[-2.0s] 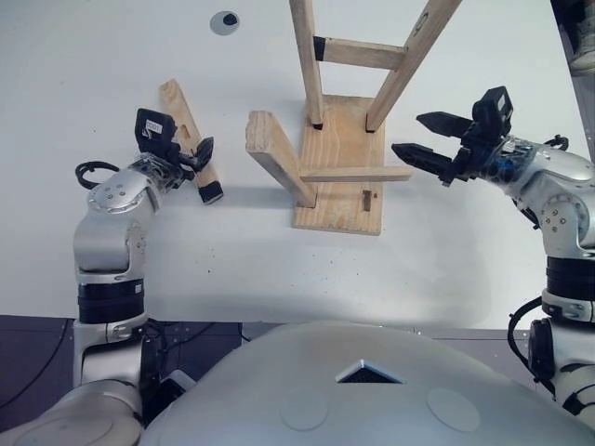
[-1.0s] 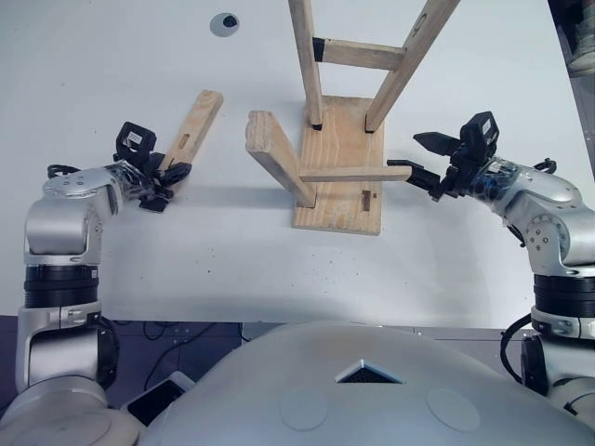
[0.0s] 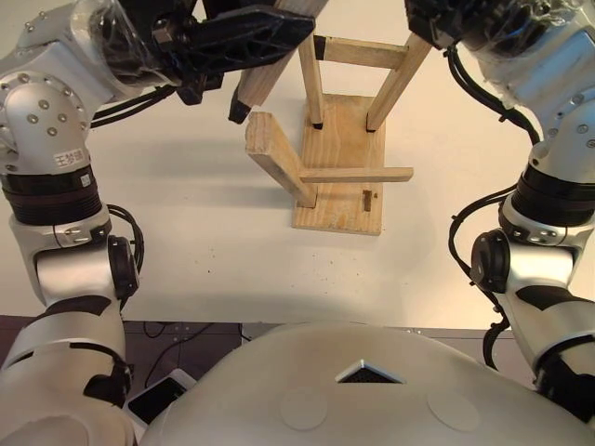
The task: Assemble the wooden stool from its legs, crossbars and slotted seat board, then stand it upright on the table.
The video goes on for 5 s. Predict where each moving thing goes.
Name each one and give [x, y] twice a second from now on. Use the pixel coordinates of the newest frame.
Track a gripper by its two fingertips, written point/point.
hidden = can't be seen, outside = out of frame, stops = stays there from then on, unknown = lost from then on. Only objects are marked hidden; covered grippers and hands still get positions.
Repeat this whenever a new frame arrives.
wooden leg with black-taped end: [277, 42] [312, 38] [401, 70] [451, 135] [445, 165] [429, 159] [423, 154] [423, 150] [414, 154] [406, 155] [392, 154]
wooden stool assembly: [340, 121] [340, 121] [340, 121] [335, 119] [329, 117] [330, 118] [331, 119] [333, 120] [327, 121] [322, 123] [315, 122]
left gripper: [315, 24]/[282, 7] [296, 18]/[272, 6] [245, 53]/[226, 23] [219, 62]/[189, 35] [219, 62]/[187, 36] [225, 71]/[190, 44] outside outside [371, 165]/[360, 117] [345, 189]/[342, 163] [335, 193]/[334, 162]
right gripper: outside outside [391, 60]/[404, 46] [423, 154]/[430, 129] [416, 185]/[421, 155] [398, 187]/[401, 154] [390, 186]/[394, 155] [389, 184]/[396, 158] [381, 186]/[389, 158] [374, 188]/[383, 160] [362, 187]/[371, 160]

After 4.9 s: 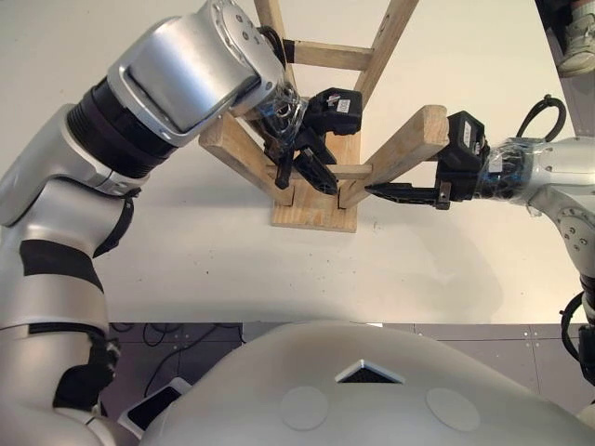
wooden leg with black-taped end: [395, 155] [379, 151] [366, 156] [374, 156] [372, 146] [396, 123] [433, 73] [446, 45] [446, 45] [414, 51] [395, 62]
wooden stool assembly: [316, 123] [310, 118] [296, 121] [297, 119] [297, 115] [316, 103] [342, 84] [347, 77] [346, 78] [318, 96] [320, 123]
left gripper: [337, 193]/[336, 163] [331, 190]/[329, 160] [319, 212]/[327, 164] outside [219, 0]/[190, 0] [257, 41]/[238, 33] [332, 111]/[322, 87] [311, 110]/[295, 79] [268, 93]/[249, 63] [272, 137]/[261, 107] [276, 193]/[268, 163]
right gripper: [364, 188]/[374, 161] [352, 184]/[358, 155] [339, 190]/[345, 162] [355, 204]/[357, 164] [345, 229]/[341, 188] [343, 215]/[343, 175] [361, 164]/[367, 131] [368, 164]/[380, 133] [350, 176]/[369, 150] [347, 178]/[362, 161] [357, 197]/[365, 178]

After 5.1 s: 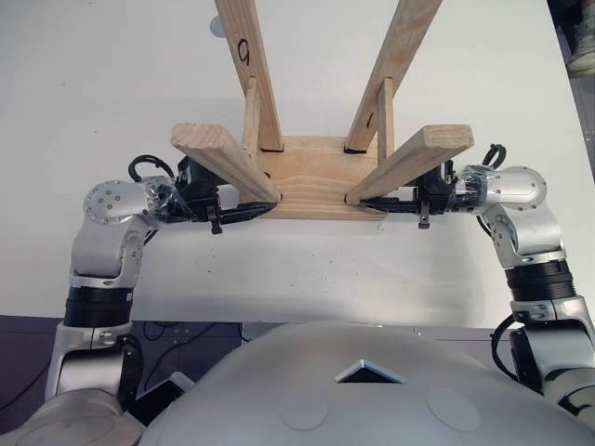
wooden leg with black-taped end: [392, 65] [396, 69] [393, 69] [389, 67] [384, 66] [383, 66] [388, 68] [388, 68] [379, 105] [366, 167] [357, 174]
wooden stool assembly: [322, 128] [325, 133] [325, 133] [325, 132] [324, 131] [323, 132] [322, 134] [321, 133] [320, 147] [317, 168] [313, 164]
left gripper: [277, 204]/[270, 175] [271, 206]/[263, 187] [274, 209]/[266, 190] [270, 223]/[265, 200] [267, 237]/[264, 210] [266, 238]/[264, 207] [270, 220]/[265, 187] [272, 207]/[263, 180] [265, 197]/[257, 188] [256, 175]/[251, 179] [254, 165]/[250, 170]
right gripper: [359, 202]/[366, 181] [361, 206]/[368, 187] [360, 207]/[366, 187] [359, 212]/[365, 185] [358, 217]/[363, 183] [359, 218]/[364, 180] [363, 214]/[367, 176] [367, 207]/[373, 176] [374, 198]/[383, 186] [377, 182]/[383, 186] [375, 164]/[379, 171]

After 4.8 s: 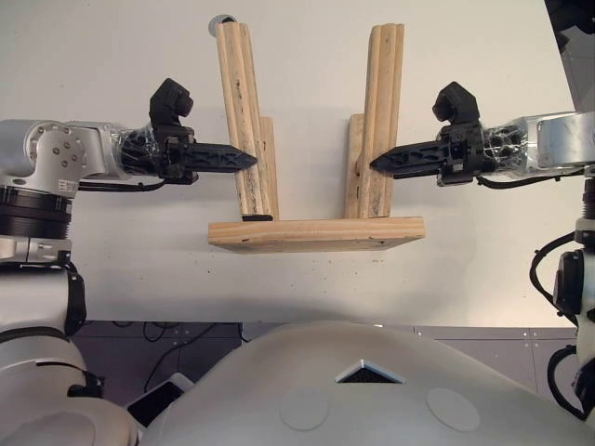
wooden leg with black-taped end: [359, 175] [354, 173] [352, 172] [352, 172] [353, 170] [355, 166] [356, 163] hidden hidden hidden [381, 119]
wooden stool assembly: [314, 164] [310, 163] [309, 163] [309, 163] [309, 160] [309, 157] [310, 153] [333, 127] [336, 104] [326, 84] [316, 64]
left gripper: [258, 161]/[253, 166] [250, 171]/[245, 175] [219, 211]/[219, 204] [227, 248]/[212, 207] [245, 253]/[223, 203] [246, 249]/[232, 212] [247, 244]/[242, 220] [243, 209]/[235, 184] [224, 153]/[213, 134] [196, 83]/[181, 73] [168, 14]/[149, 12]
right gripper: [369, 164]/[376, 170] [383, 163]/[385, 173] [429, 180]/[416, 181] [426, 232]/[422, 195] [399, 254]/[405, 203] [386, 245]/[391, 208] [373, 236]/[377, 212] [419, 205]/[430, 183] [450, 152]/[463, 134] [469, 83]/[484, 73] [489, 14]/[505, 12]

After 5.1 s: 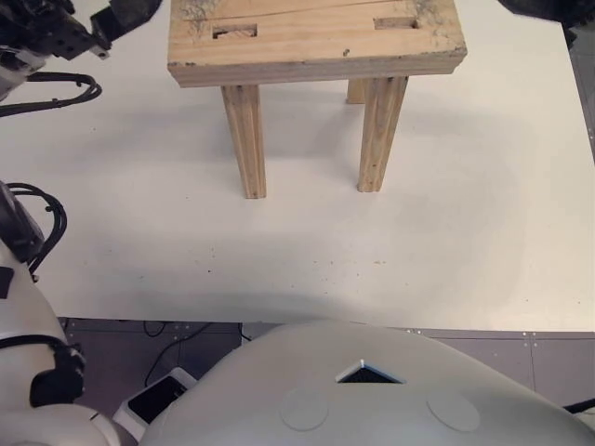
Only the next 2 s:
left gripper: [163, 0]/[142, 0] [143, 0]/[116, 0] [140, 3]/[110, 6] [149, 7]/[118, 16] [154, 9]/[123, 22]
right gripper: [493, 0]/[509, 0] [473, 0]/[501, 15] [455, 7]/[488, 22] [437, 20]/[470, 26] [426, 27]/[459, 28]

